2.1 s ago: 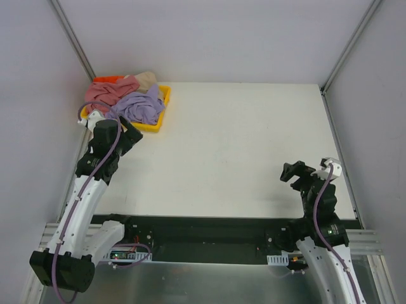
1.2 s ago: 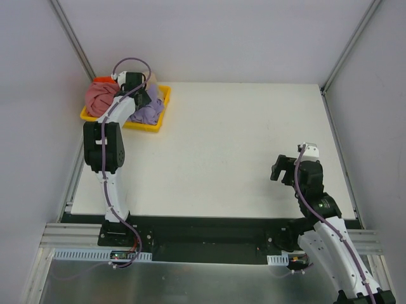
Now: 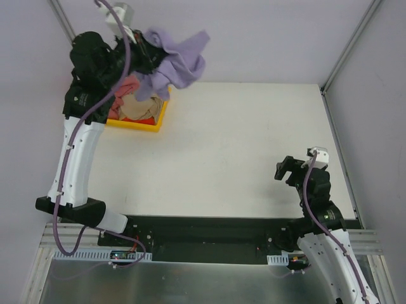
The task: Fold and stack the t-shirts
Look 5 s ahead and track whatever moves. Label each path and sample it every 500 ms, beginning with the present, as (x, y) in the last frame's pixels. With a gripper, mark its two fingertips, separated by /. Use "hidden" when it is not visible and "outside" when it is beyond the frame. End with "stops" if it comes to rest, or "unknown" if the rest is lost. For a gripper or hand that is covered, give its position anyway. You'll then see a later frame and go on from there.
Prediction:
purple t-shirt: (171, 63) (221, 162) (225, 170) (225, 170) (226, 155) (228, 136) (234, 113) (237, 127) (239, 147) (242, 155) (243, 154)
robot's left gripper: (165, 49)/(167, 50) (167, 114)/(189, 118) (180, 137)/(198, 137) (192, 147)/(200, 146) (199, 143)/(200, 143) (198, 131)/(199, 131) (170, 86)/(171, 87) (138, 91)/(138, 92) (179, 52)/(194, 54) (187, 94)/(205, 94) (200, 122)/(216, 120)
robot's right gripper: (278, 164)/(300, 168) (280, 166)/(301, 172) (254, 177)/(273, 182) (244, 133)/(262, 139) (236, 128)/(251, 133) (245, 126)/(245, 126) (290, 71)/(290, 71) (327, 75)/(327, 75) (292, 41)/(292, 41) (260, 99)/(280, 102) (250, 171)/(269, 177)

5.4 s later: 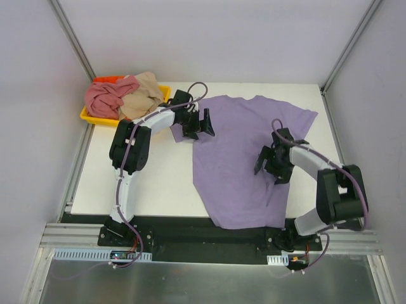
purple t-shirt: (244, 154) (247, 146) (248, 142) (248, 141) (247, 141) (246, 141) (242, 137) stops
robot's left gripper: (198, 139)/(214, 136) (211, 176)/(229, 176) (200, 154)/(218, 153) (193, 165)/(212, 162) (192, 165)/(210, 162) (188, 165)/(208, 162) (176, 164)/(196, 161) (168, 186)/(186, 182) (184, 185)/(185, 184) (183, 181)/(184, 181) (183, 179)/(183, 179)
robot's right gripper: (256, 173)/(275, 182) (255, 115)/(271, 122) (272, 117)/(293, 123) (284, 176)/(298, 189) (291, 178)/(291, 178) (289, 166)/(290, 166) (264, 134)/(284, 138) (275, 164)/(295, 171) (276, 159)/(293, 161) (279, 156)/(294, 158) (287, 157)/(287, 157)

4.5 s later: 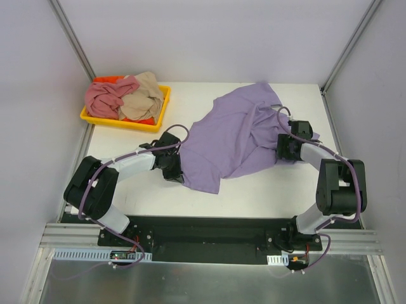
purple t-shirt: (242, 137) (242, 137) (240, 129) (212, 134) (207, 153) (222, 156) (228, 156) (229, 159) (230, 163) (230, 165) (230, 167)
robot's left gripper: (183, 181)/(184, 181) (183, 179)/(183, 179) (173, 121)/(173, 121) (78, 47)/(79, 47) outside (185, 74)/(186, 74) (191, 92)/(191, 92) (181, 95)/(181, 95) (178, 132)/(179, 132) (174, 139)/(175, 138) (178, 137)/(178, 137)
robot's right gripper: (280, 156)/(294, 157) (287, 158)/(287, 158) (312, 133)/(312, 133) (384, 115)/(384, 115) (366, 99)/(366, 99) (309, 120)/(309, 120) (298, 118)/(298, 118) (304, 119)/(304, 119) (305, 120)/(305, 120) (313, 126)/(314, 126) (308, 135)/(323, 144)

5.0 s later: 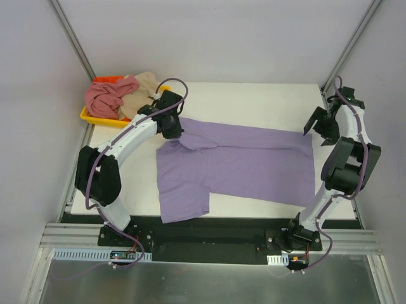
purple t-shirt: (230, 167) (230, 167) (230, 167) (230, 167) (230, 167) (230, 167) (230, 169) (230, 169) (232, 165) (232, 163) (237, 158)
robot's left gripper: (178, 136)/(179, 136) (175, 124)/(176, 124) (177, 129)/(177, 128) (177, 129)/(177, 128) (173, 141)/(173, 141) (173, 165)/(175, 164) (167, 147)/(188, 140) (181, 130)/(200, 125) (178, 121)/(195, 114) (179, 118)/(196, 112) (179, 114)/(196, 108)
robot's right gripper: (305, 135)/(321, 144) (210, 144)/(222, 142) (197, 147)/(204, 145) (203, 144)/(203, 144) (211, 144)/(211, 144) (217, 163)/(220, 162) (237, 148)/(257, 148) (276, 140)/(293, 149) (303, 139)/(319, 150) (296, 131)/(311, 142) (297, 122)/(313, 131)

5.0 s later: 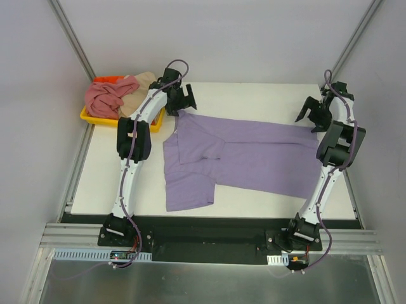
robot's left gripper: (179, 114)/(196, 108) (181, 105)/(199, 99) (178, 140)/(196, 135) (178, 143)/(195, 136) (178, 142)/(195, 135) (178, 142)/(195, 135) (177, 142)/(194, 135) (177, 142)/(194, 135) (174, 143)/(192, 136) (178, 140)/(196, 134) (185, 135)/(203, 130)
robot's right gripper: (297, 122)/(313, 131) (309, 131)/(327, 141) (307, 140)/(318, 149) (306, 137)/(315, 144) (308, 144)/(315, 148) (310, 144)/(312, 145) (313, 146)/(313, 146) (313, 148)/(313, 148) (318, 149)/(330, 153) (302, 136)/(320, 147) (292, 140)/(308, 150)

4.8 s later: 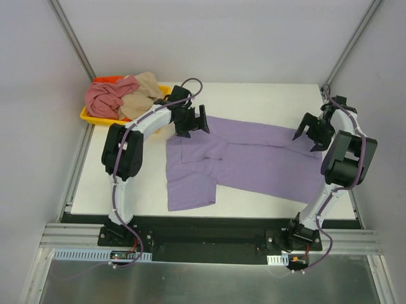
purple t-shirt: (239, 160) (238, 155) (237, 150) (237, 149) (237, 149) (237, 149) (239, 148) (240, 146) (241, 144) (242, 141) (242, 136)
robot's left gripper: (190, 136)/(208, 131) (180, 131)/(198, 125) (180, 132)/(201, 129) (160, 194)/(181, 192) (173, 203)/(181, 203) (175, 203)/(177, 203) (184, 186)/(185, 186) (192, 166)/(193, 166) (189, 148)/(190, 148) (188, 130)/(189, 130) (186, 107)/(187, 107)
robot's right gripper: (294, 140)/(311, 150) (291, 130)/(306, 139) (299, 136)/(319, 144) (302, 171)/(320, 187) (303, 171)/(320, 187) (302, 177)/(318, 193) (302, 179)/(318, 196) (302, 174)/(314, 188) (307, 174)/(308, 174) (307, 166)/(307, 166) (313, 148)/(313, 148)

